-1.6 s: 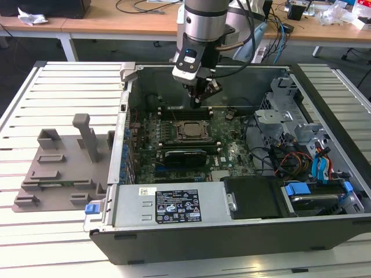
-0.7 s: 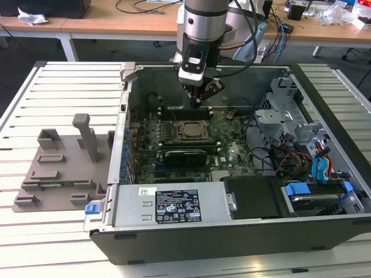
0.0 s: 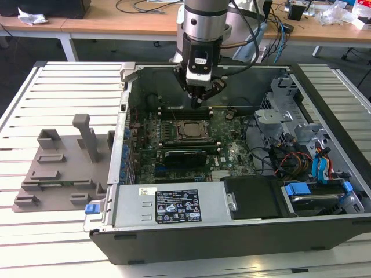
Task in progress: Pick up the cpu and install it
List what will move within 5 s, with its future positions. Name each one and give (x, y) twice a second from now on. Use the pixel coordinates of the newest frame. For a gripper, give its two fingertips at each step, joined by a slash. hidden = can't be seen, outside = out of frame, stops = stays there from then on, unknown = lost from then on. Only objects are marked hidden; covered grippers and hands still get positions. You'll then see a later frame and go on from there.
gripper: (196, 108)/(195, 108) (196, 108)/(196, 108) (196, 108)/(196, 108) (196, 108)/(196, 108) (196, 108)/(196, 108) (197, 108)/(196, 108) (196, 108)/(196, 108) (184, 108)/(184, 108) (174, 109)/(174, 109) (166, 111)/(166, 111) (165, 109)/(164, 109)

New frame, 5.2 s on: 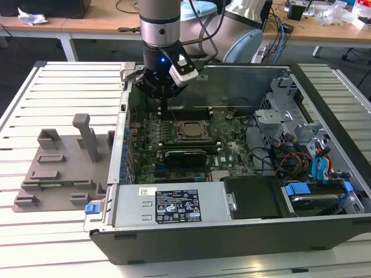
thin metal CPU socket lever: (174, 116) (175, 115) (176, 114) (176, 114) (177, 113) (181, 114) (188, 116) stops
gripper: (165, 109)/(164, 109) (166, 108)/(166, 108) (169, 108)/(169, 108) (173, 108)/(173, 108) (174, 109)/(174, 109) (175, 109)/(175, 109) (175, 111)/(175, 111) (176, 114)/(175, 114) (178, 115)/(178, 115) (181, 117)/(181, 117) (185, 119)/(185, 119)

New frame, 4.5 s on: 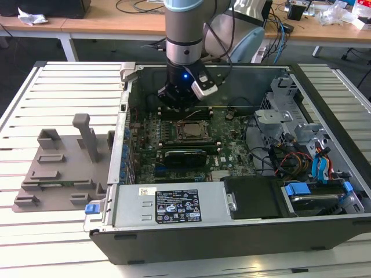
gripper: (181, 117)/(181, 117) (185, 119)/(185, 119) (190, 119)/(190, 119) (192, 120)/(192, 120) (195, 120)/(195, 120) (197, 121)/(197, 121) (198, 120)/(198, 120) (198, 119)/(198, 119) (199, 119)/(198, 119) (200, 126)/(199, 126) (201, 128)/(200, 128)

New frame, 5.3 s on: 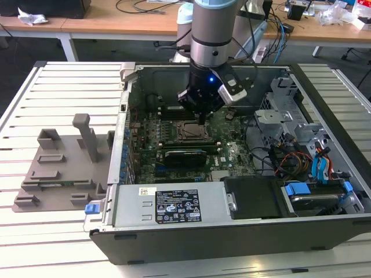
gripper: (201, 123)/(201, 123) (202, 119)/(202, 119) (202, 119)/(202, 119) (202, 119)/(202, 119) (203, 124)/(202, 124) (204, 130)/(203, 130) (201, 131)/(201, 131) (194, 134)/(194, 134) (187, 138)/(187, 138) (183, 141)/(183, 141) (179, 140)/(179, 140)

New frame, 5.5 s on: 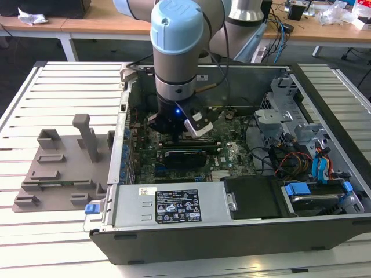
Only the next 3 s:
gripper: (175, 139)/(175, 139) (176, 138)/(176, 138) (181, 141)/(181, 141) (189, 139)/(189, 139) (192, 133)/(192, 133) (193, 123)/(193, 123) (193, 122)/(193, 122)

